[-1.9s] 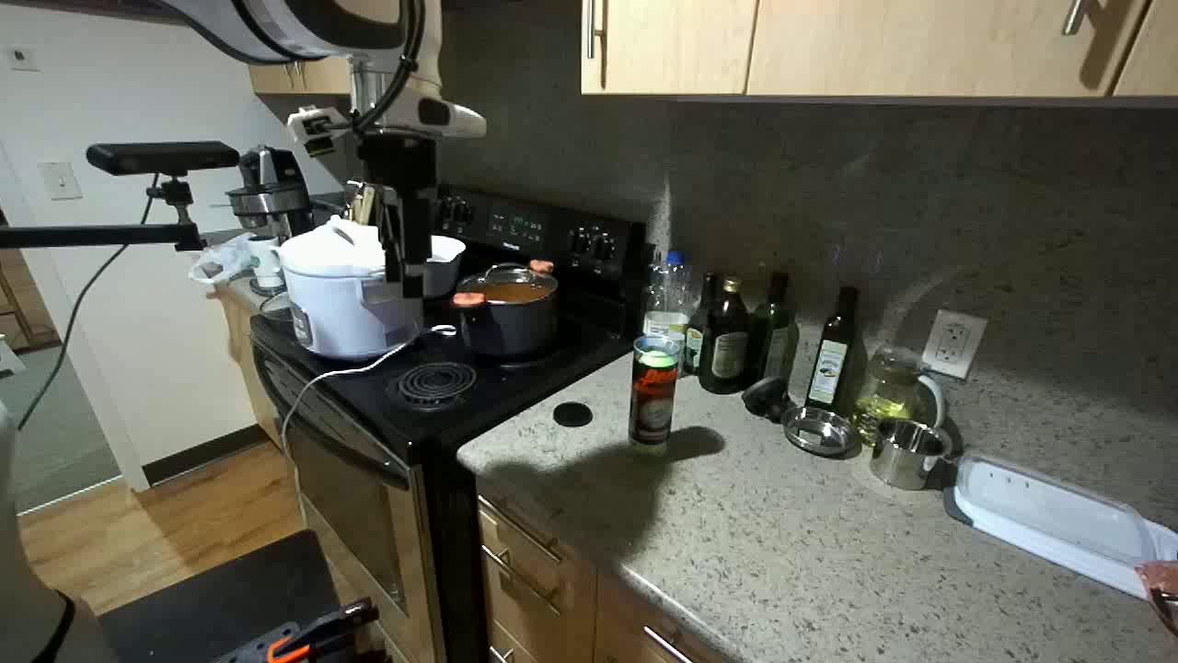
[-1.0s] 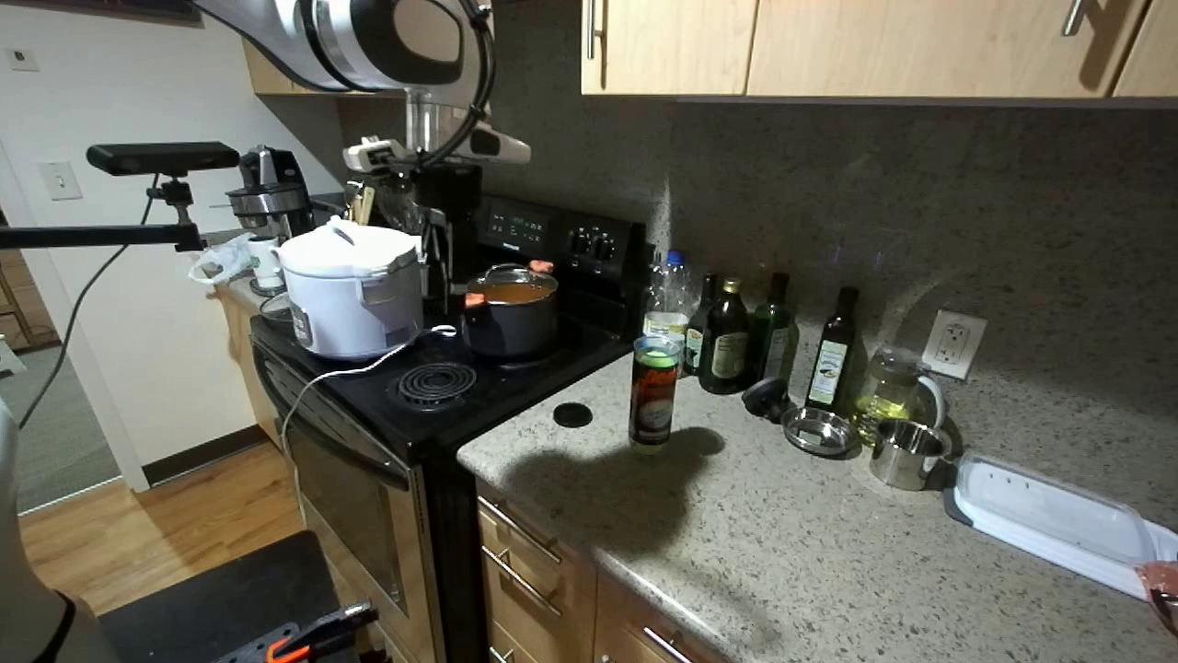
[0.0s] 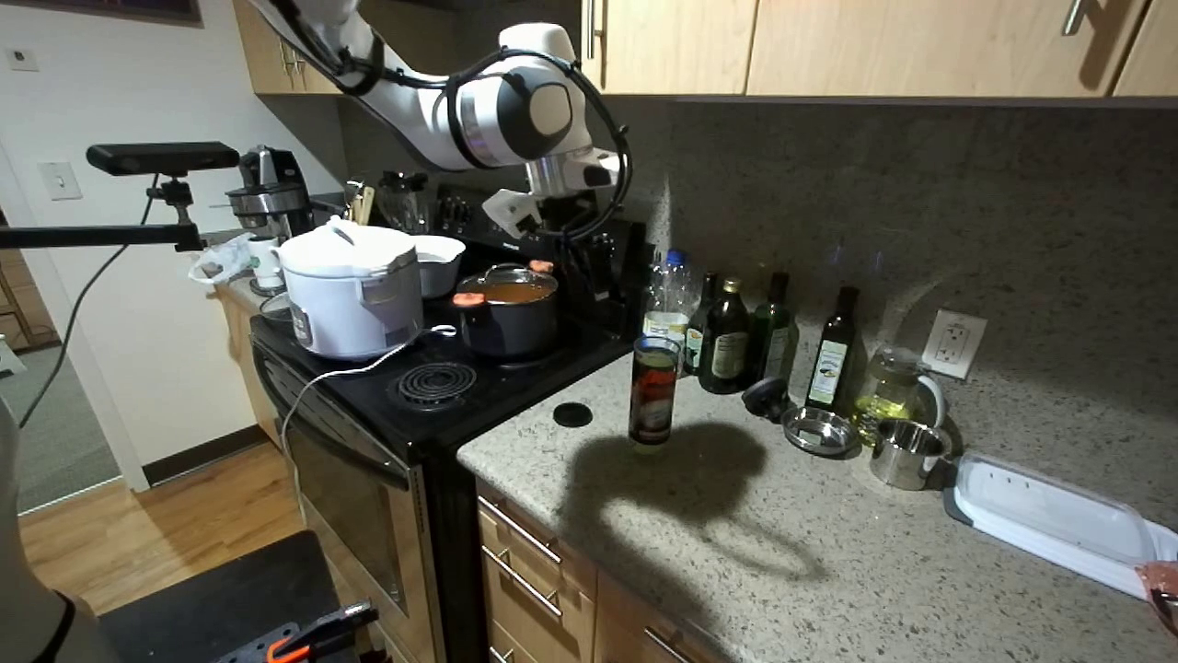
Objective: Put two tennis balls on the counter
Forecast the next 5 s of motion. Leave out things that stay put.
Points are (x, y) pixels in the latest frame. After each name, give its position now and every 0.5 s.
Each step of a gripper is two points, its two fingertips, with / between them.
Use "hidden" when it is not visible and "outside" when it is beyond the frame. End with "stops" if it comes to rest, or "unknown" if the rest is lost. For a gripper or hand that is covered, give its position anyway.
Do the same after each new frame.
clear tennis ball can with red and black label: (652, 394) (652, 394) (652, 394) (652, 394) (650, 394) (642, 391) (626, 385) (628, 387) stops
yellow-green tennis ball: (652, 400) (652, 400) (652, 400) (652, 400) (650, 400) (642, 397) (626, 391) stops
yellow-green tennis ball: (648, 436) (648, 436) (648, 436) (648, 436) (647, 436) (637, 433) (618, 425) stops
gripper: (603, 310)/(578, 291) (657, 308)/(633, 288) (686, 338)/(664, 318) (682, 365)/(665, 346) (667, 360)/(661, 353) (659, 356)/(658, 355) (642, 351)/(641, 350) (649, 360)/(648, 358) (655, 368)/(655, 367) (657, 377)/(657, 375) (662, 390)/(662, 388)

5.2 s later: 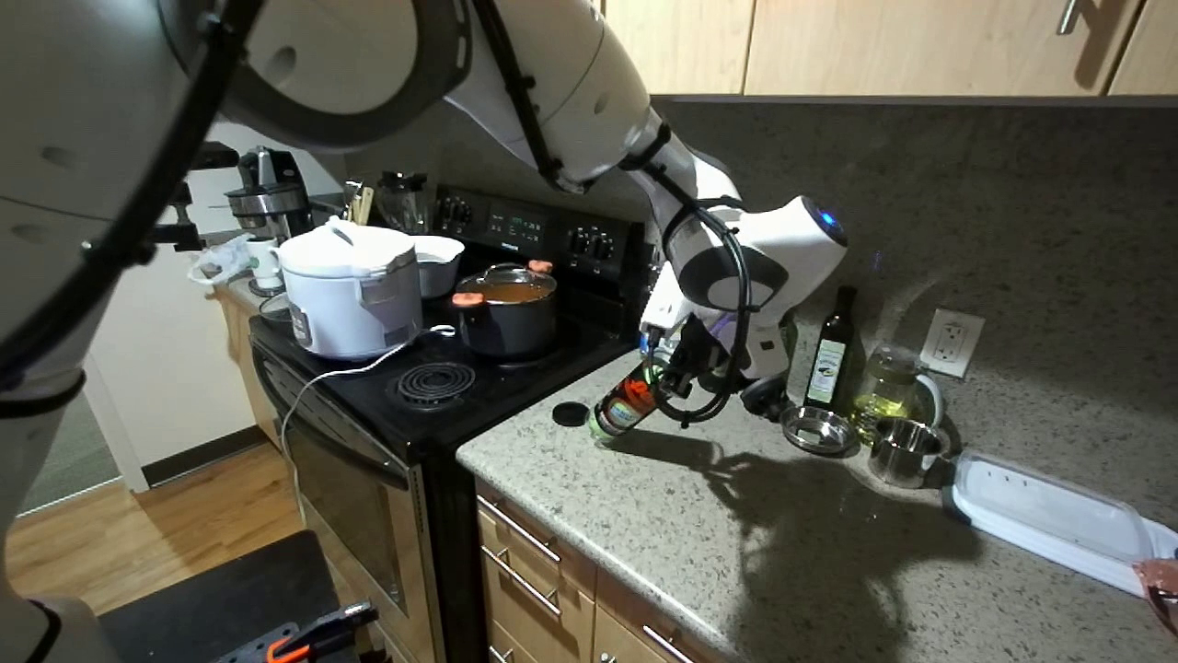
clear tennis ball can with red and black label: (631, 398) (621, 401) (619, 403) (622, 405) (624, 408) (630, 413) (639, 421) (646, 430) (646, 442) (644, 454) (642, 461)
yellow-green tennis ball: (630, 400) (620, 403) (619, 404) (621, 406) (623, 408) (628, 413) (636, 421) (640, 429) (640, 440) hidden hidden
gripper: (659, 394)/(660, 392) (645, 405)/(646, 403) (645, 407)/(646, 405) (647, 407)/(648, 405) (652, 414)/(653, 413) (659, 427)/(660, 425) (668, 440)/(670, 438) (675, 454)/(676, 452) (678, 468)/(679, 467) (679, 473)/(680, 472) (676, 482)/(684, 477)

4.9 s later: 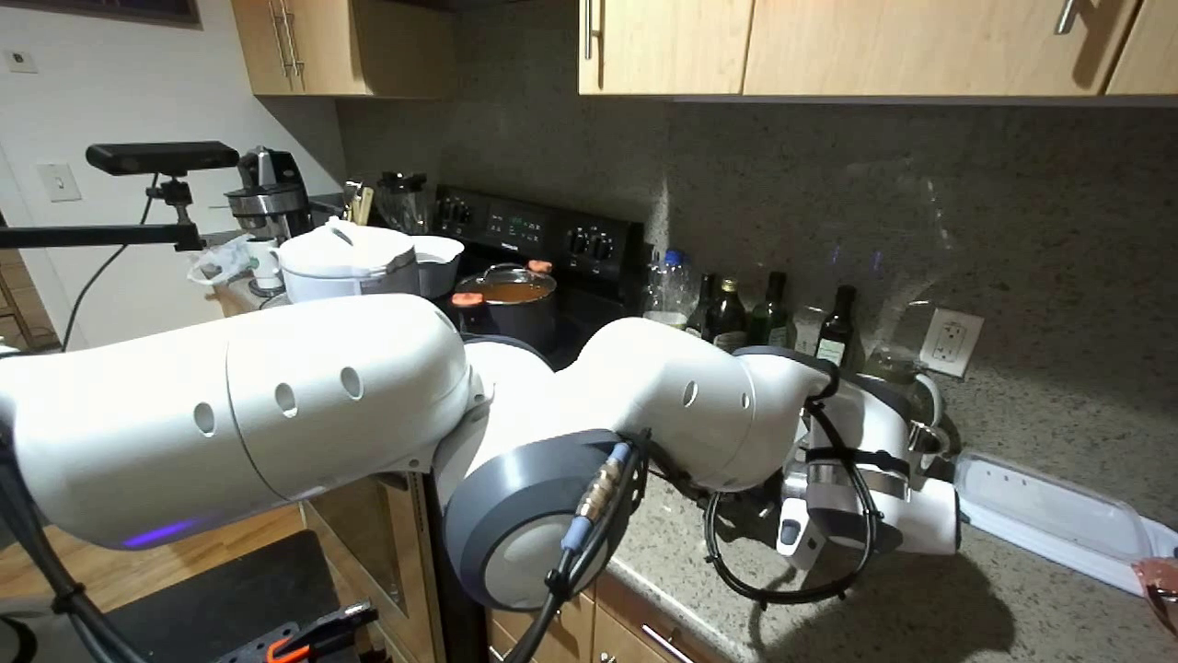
clear tennis ball can with red and black label: (642, 460) (642, 464) (644, 462) (643, 464) (636, 469) (630, 472) stops
gripper: (678, 479)/(683, 476) (677, 492)/(699, 476) (699, 484)/(727, 463) (719, 479)/(749, 455) (723, 455)/(750, 430) (722, 431)/(745, 405) (701, 418)/(723, 395) (650, 413)/(671, 387) (615, 420)/(636, 392) (619, 423)/(640, 394) (621, 443)/(644, 413)

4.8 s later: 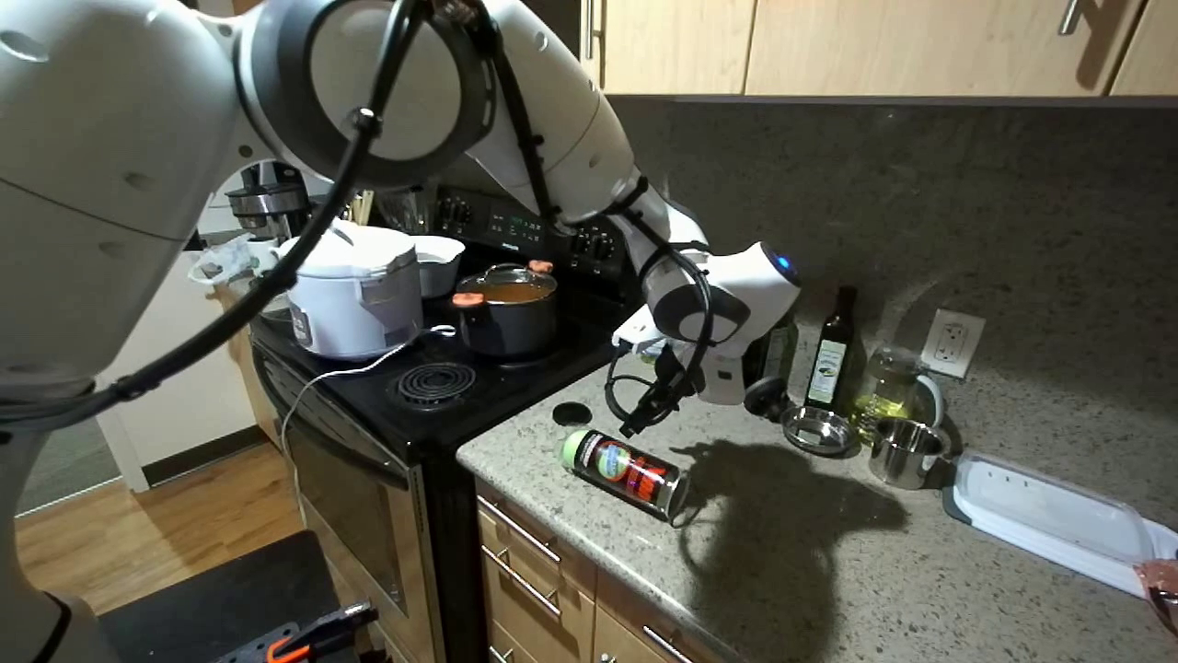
clear tennis ball can with red and black label: (628, 473) (626, 475) (626, 475) (627, 474) (628, 472) (628, 470) (628, 466) (639, 449) (644, 445) stops
yellow-green tennis ball: (618, 468) (617, 469) (617, 470) (618, 468) (618, 467) (618, 465) (618, 462) (632, 446) stops
yellow-green tennis ball: (583, 453) (582, 455) (582, 455) (583, 455) (583, 455) (582, 455) (582, 453) (595, 434) (601, 432) stops
gripper: (627, 432)/(649, 402) (613, 446)/(639, 416) (607, 430)/(635, 399) (585, 460)/(617, 432) (598, 479)/(625, 445) (607, 490)/(630, 459) (615, 480)/(631, 453) (628, 462)/(643, 437) (635, 458)/(653, 431) (631, 458)/(654, 426) (624, 447)/(646, 414)

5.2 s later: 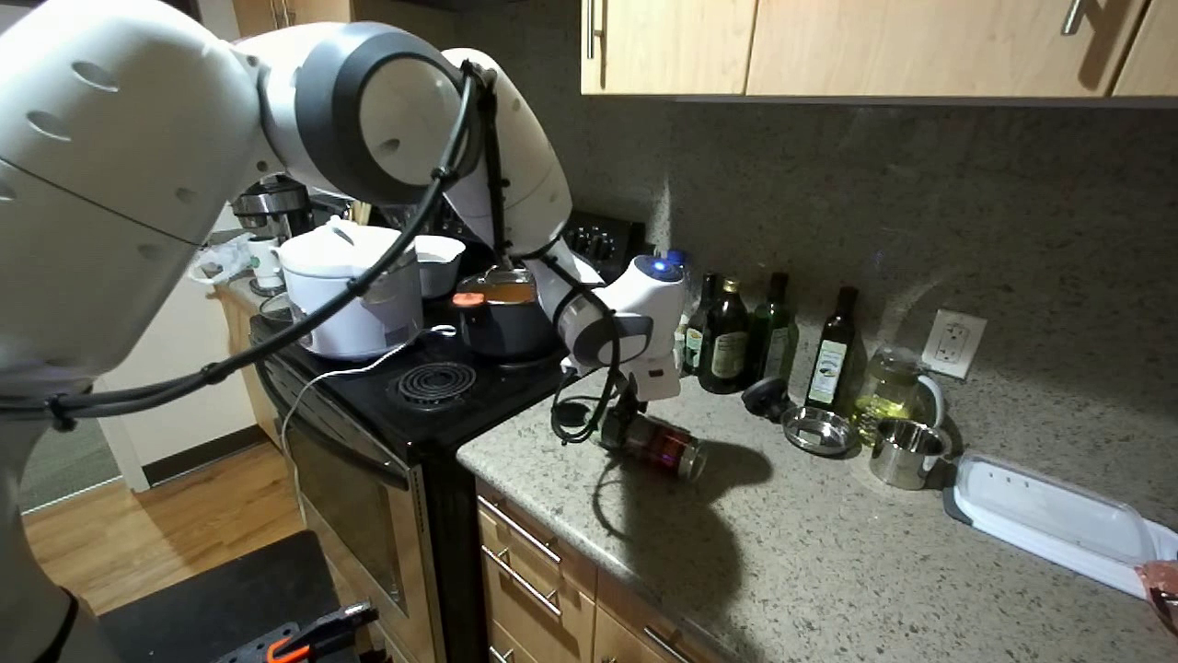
yellow-green tennis ball: (639, 440) (637, 442) (637, 442) (639, 438) (652, 424) (698, 448) (772, 497) (863, 550) (926, 594) (969, 632) (976, 637)
yellow-green tennis ball: (606, 427) (604, 429) (603, 429) (604, 425) (614, 406) (641, 417) (708, 458) (817, 506) (922, 536) (1013, 556) (1057, 564)
gripper: (618, 443)/(640, 411) (602, 443)/(623, 414) (604, 441)/(620, 421) (603, 435)/(618, 415) (604, 413)/(620, 393) (605, 410)/(621, 389) (600, 413)/(617, 393) (595, 419)/(612, 400) (598, 430)/(615, 409) (604, 433)/(626, 406) (605, 435)/(628, 406)

